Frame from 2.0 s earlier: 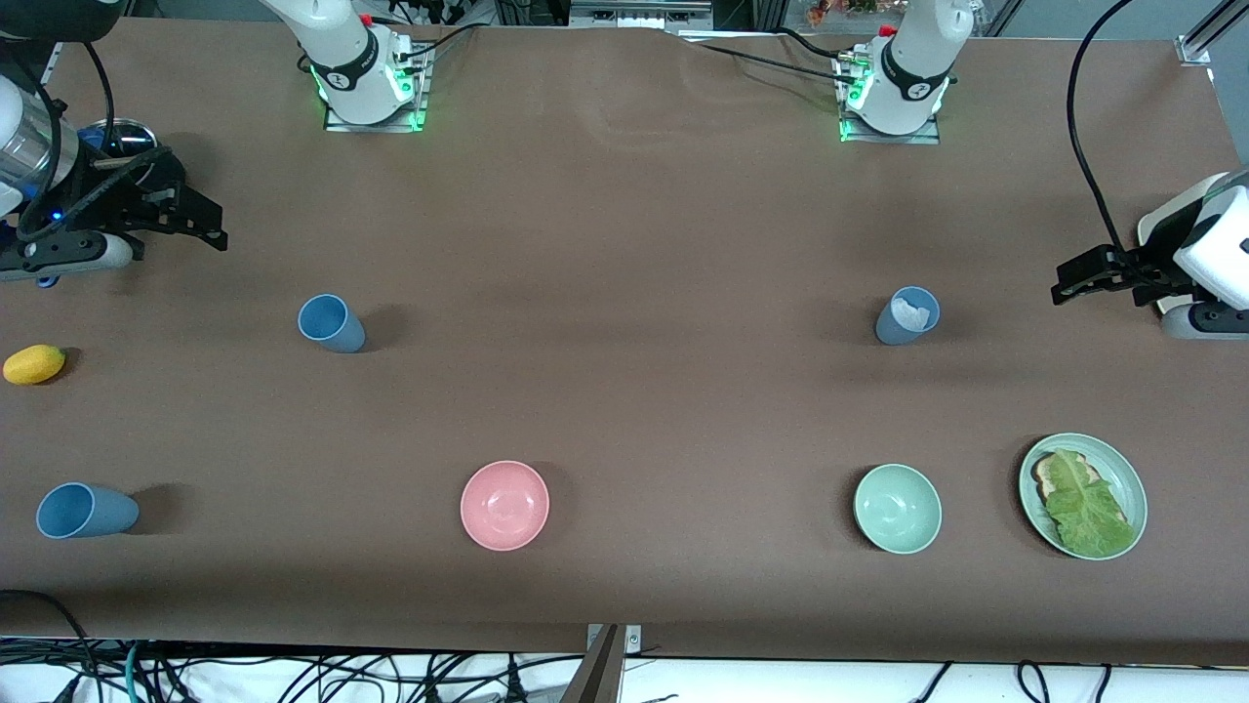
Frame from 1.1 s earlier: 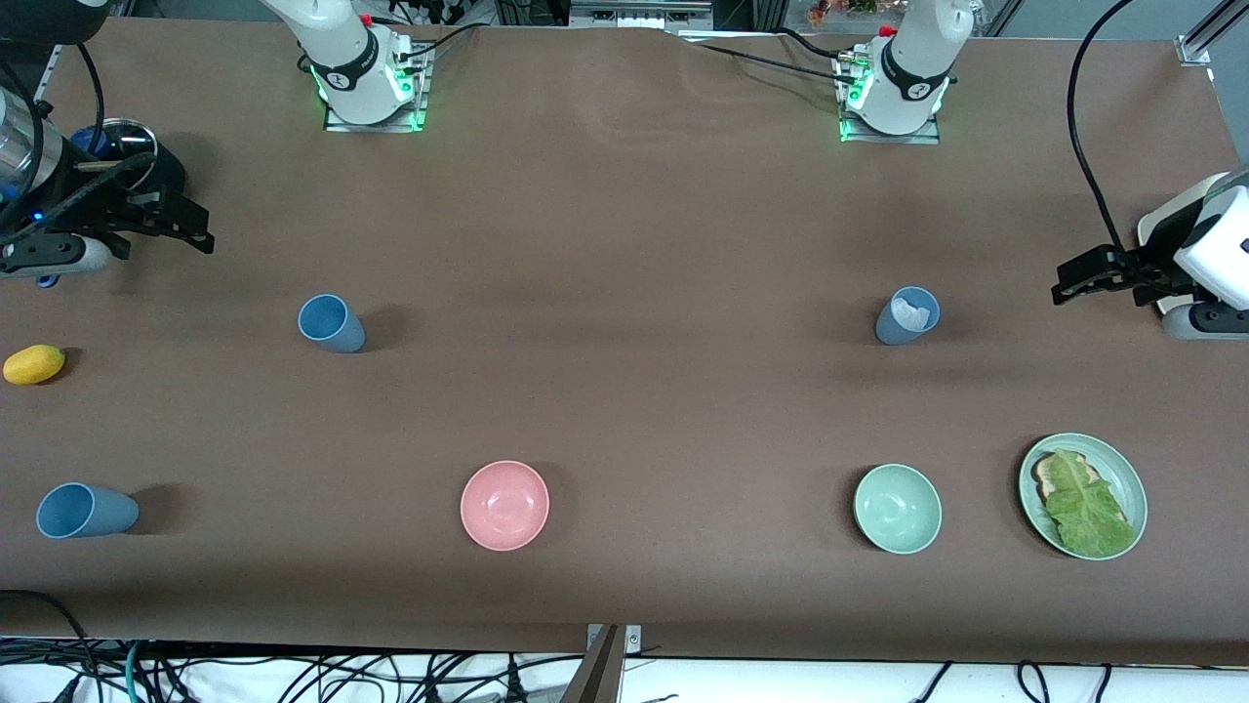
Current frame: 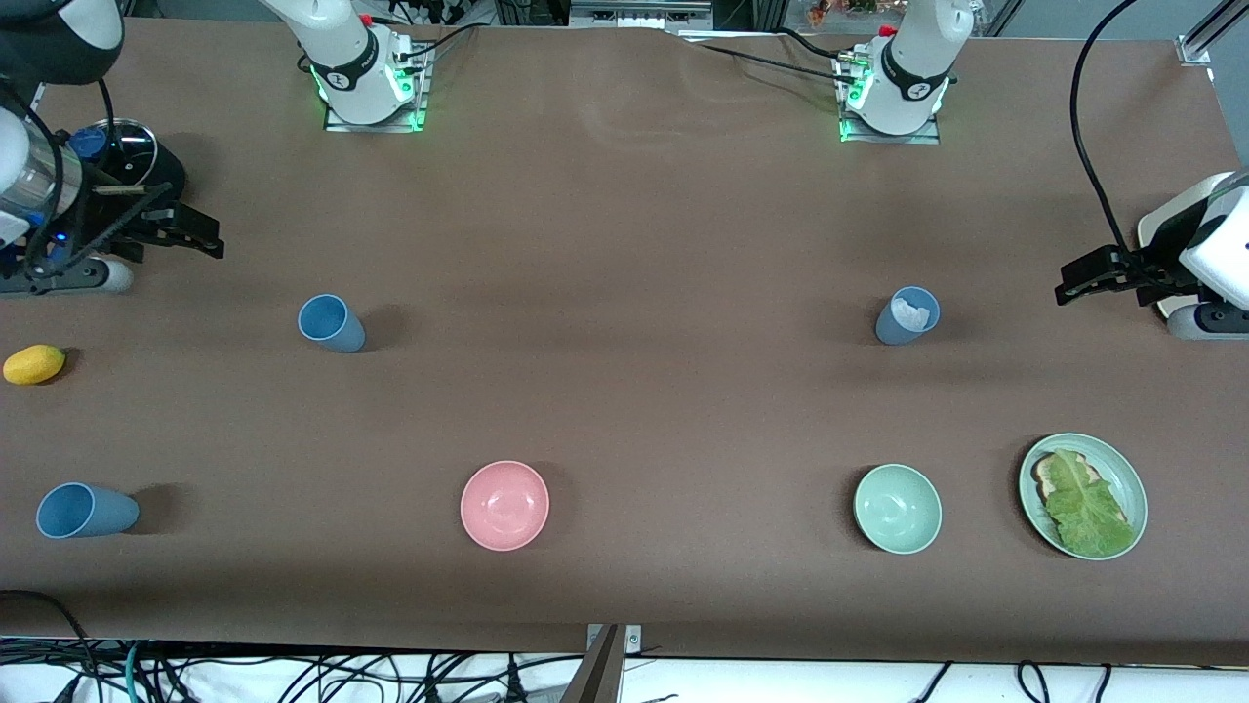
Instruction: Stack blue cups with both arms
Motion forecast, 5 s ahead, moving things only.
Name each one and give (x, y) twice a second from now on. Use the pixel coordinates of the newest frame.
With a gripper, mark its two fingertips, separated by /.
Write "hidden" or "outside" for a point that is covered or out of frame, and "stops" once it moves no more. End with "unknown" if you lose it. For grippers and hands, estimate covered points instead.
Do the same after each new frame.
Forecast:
blue cup: (330, 322) (330, 322) (330, 322) (330, 322) (329, 324) (327, 328) (323, 330) (309, 330) (286, 326) (273, 317) (261, 307)
robot's left gripper: (1060, 297)/(1135, 298) (1060, 297)/(1135, 298) (1060, 297)/(1135, 298) (1059, 297)/(1134, 298) (915, 306)/(981, 319) (842, 316)/(901, 324) (853, 330)/(910, 338) (875, 327)/(930, 335) (876, 302)/(930, 309) (864, 300)/(916, 305) (864, 304)/(903, 308)
robot's right gripper: (144, 256)/(216, 252) (197, 281)/(262, 278) (248, 315)/(305, 312) (256, 327)/(310, 327) (272, 332)/(318, 332) (292, 333)/(306, 333) (300, 329)/(303, 329) (279, 334)/(283, 334) (243, 328)/(246, 328) (221, 308)/(225, 308) (225, 308)/(228, 308)

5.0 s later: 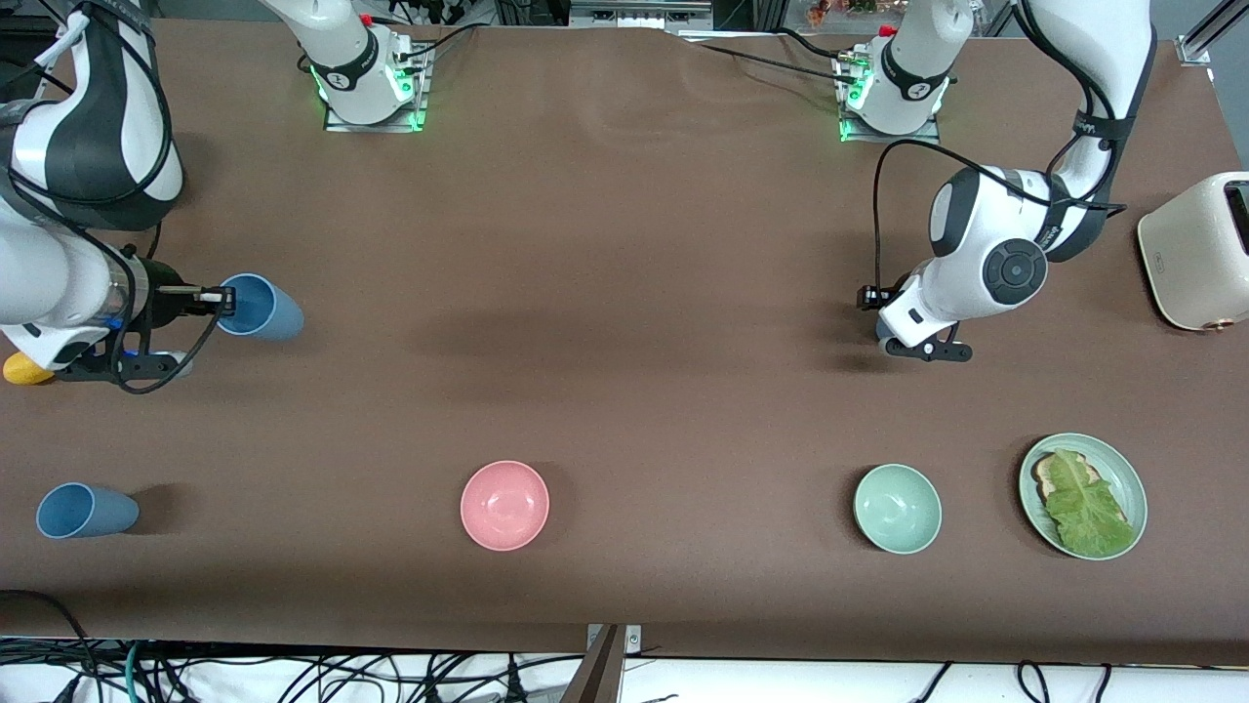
blue cup: (260, 307) (262, 307) (262, 307) (262, 307) (262, 307) (262, 307) (262, 307) (325, 303) (406, 299) (487, 295) (620, 292)
pale blue cup: (906, 314) (898, 316) hidden hidden hidden hidden hidden hidden hidden (673, 303) (673, 303)
robot's left gripper: (865, 305)/(900, 308) (881, 311)/(882, 311) (794, 284)/(795, 284) (672, 251)/(673, 250) (663, 291)/(663, 291) (656, 303)/(657, 303) (651, 306)/(656, 304) (654, 315)/(696, 299) (792, 334)/(851, 326) (903, 354)/(962, 359) (941, 372)/(997, 377)
robot's right gripper: (225, 308)/(229, 308) (227, 308)/(231, 308) (227, 308)/(231, 307) (228, 307)/(231, 307) (228, 307)/(231, 307) (227, 307)/(231, 307) (227, 307)/(231, 307) (236, 307)/(240, 307) (319, 302)/(323, 303) (466, 288)/(469, 289) (610, 278)/(613, 279)

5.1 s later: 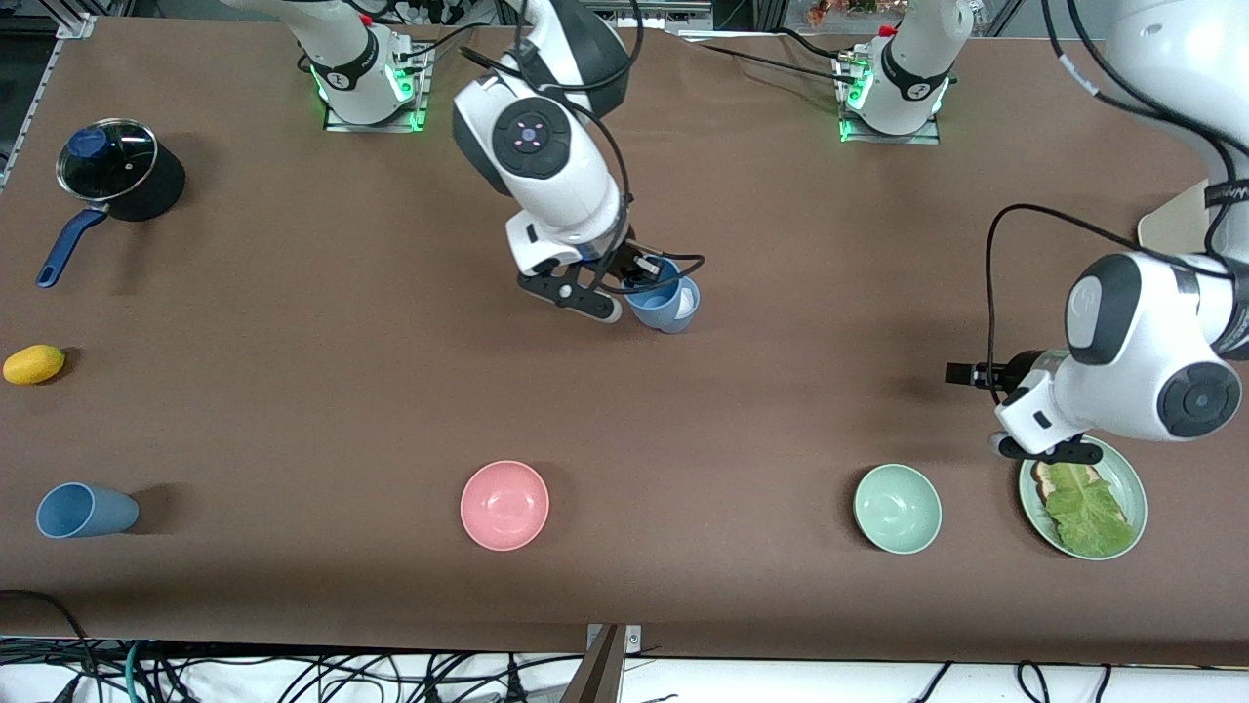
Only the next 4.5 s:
robot's left gripper: (951, 372)/(1010, 377) (989, 300)/(1053, 312) (1041, 245)/(1115, 258) (1062, 235)/(1142, 247) (1048, 247)/(1126, 250) (1048, 252)/(1124, 248) (1043, 255)/(1117, 246) (1049, 260)/(1121, 253) stops
robot's right gripper: (627, 279)/(630, 281) (643, 281)/(646, 282) (650, 272)/(653, 273) (651, 273)/(654, 274) (623, 275)/(662, 290) (473, 308)/(532, 321) (265, 310)/(333, 317) (144, 274)/(215, 281) (141, 253)/(213, 258) (133, 255)/(207, 260)

